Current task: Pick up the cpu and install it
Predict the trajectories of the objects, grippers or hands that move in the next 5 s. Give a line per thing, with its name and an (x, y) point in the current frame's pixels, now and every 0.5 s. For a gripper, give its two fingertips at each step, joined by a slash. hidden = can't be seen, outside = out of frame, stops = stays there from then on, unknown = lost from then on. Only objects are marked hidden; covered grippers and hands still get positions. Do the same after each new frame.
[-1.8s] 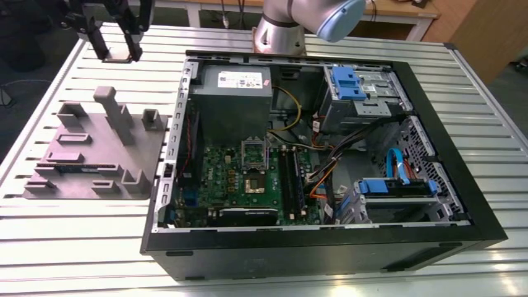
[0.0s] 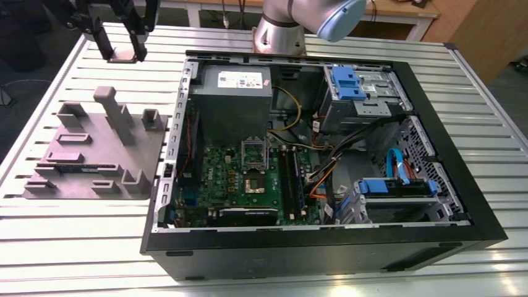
silver square CPU chip: (123, 55) (124, 55) (125, 55) (127, 55) (128, 55) (129, 55) (130, 55) (131, 55) stops
gripper: (142, 64)/(114, 64) (143, 64)/(115, 64) (144, 64)/(116, 64) (146, 64)/(117, 64) (147, 64)/(119, 64) (148, 64)/(120, 64) (149, 64)/(121, 64) stops

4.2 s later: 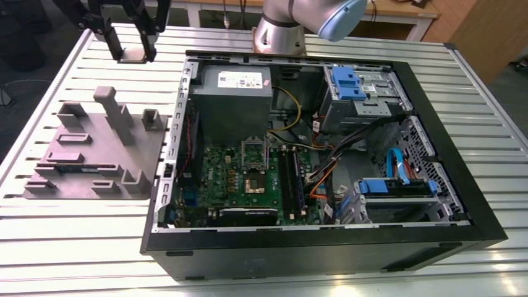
silver square CPU chip: (133, 55) (134, 55) (136, 56) (137, 56) (138, 56) (138, 62) (141, 65) (150, 67) (162, 68) (165, 69) (169, 69)
gripper: (152, 64)/(123, 64) (153, 64)/(125, 64) (153, 64)/(125, 64) (153, 64)/(125, 64) (156, 65)/(128, 65) (156, 70)/(128, 70) (159, 75)/(130, 75) (171, 77)/(142, 77) (180, 77)/(152, 77) (184, 77)/(156, 77) (188, 78)/(159, 78)

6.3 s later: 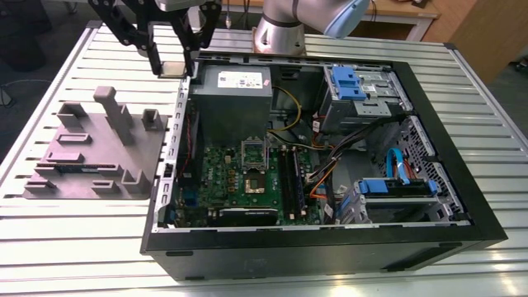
silver square CPU chip: (173, 69) (177, 70) (180, 70) (184, 70) (186, 70) (187, 70) (188, 70) (191, 71) (194, 71) (197, 72) (203, 73)
gripper: (191, 78)/(162, 78) (193, 78)/(165, 78) (197, 78)/(169, 78) (201, 78)/(173, 78) (202, 78)/(174, 78) (202, 78)/(174, 78) (204, 78)/(176, 78) (208, 78)/(179, 78) (210, 78)/(182, 78) (211, 78)/(183, 78) (218, 80)/(190, 80)

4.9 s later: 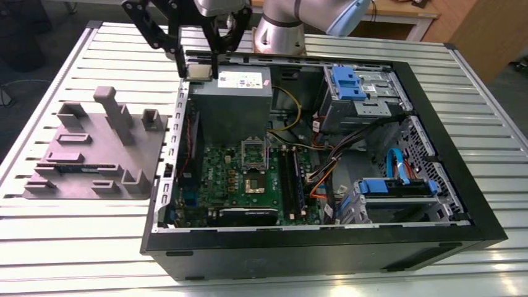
silver square CPU chip: (200, 73) (214, 74) (228, 77) (235, 82) (243, 86) (250, 88) (257, 90) (262, 91) stops
gripper: (215, 80)/(187, 80) (230, 81)/(202, 81) (242, 84)/(215, 84) (251, 89)/(224, 89) (260, 94)/(233, 94) (273, 96)/(247, 96) (276, 96)/(250, 96) stops

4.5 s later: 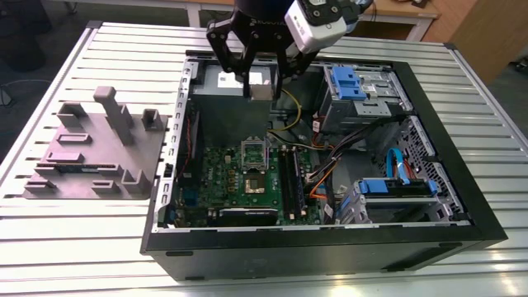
silver square CPU chip: (262, 92) (262, 94) (262, 95) (261, 96) (261, 97) (261, 99) (261, 100) (261, 100) (261, 101) (261, 108) (261, 113)
gripper: (276, 98)/(250, 98) (276, 99)/(250, 99) (276, 101)/(250, 101) (276, 102)/(250, 102) (276, 103)/(250, 103) (276, 104)/(250, 104) (275, 105)/(250, 105) (275, 106)/(250, 106) (276, 107)/(250, 107) (275, 112)/(250, 112) (276, 119)/(250, 119)

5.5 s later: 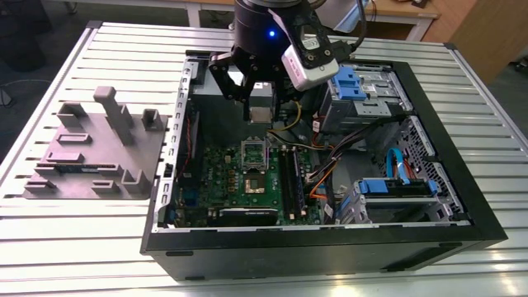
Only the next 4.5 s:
silver square CPU chip: (261, 115) (261, 115) (261, 115) (261, 117) (260, 122) (260, 126) (259, 128) (259, 130) (259, 132) (259, 134)
gripper: (275, 120)/(250, 120) (275, 120)/(250, 120) (275, 120)/(250, 121) (275, 123)/(250, 123) (275, 127)/(250, 128) (274, 131)/(250, 131) (274, 131)/(250, 131) (274, 134)/(250, 134) (274, 137)/(250, 137) (273, 140)/(250, 141)

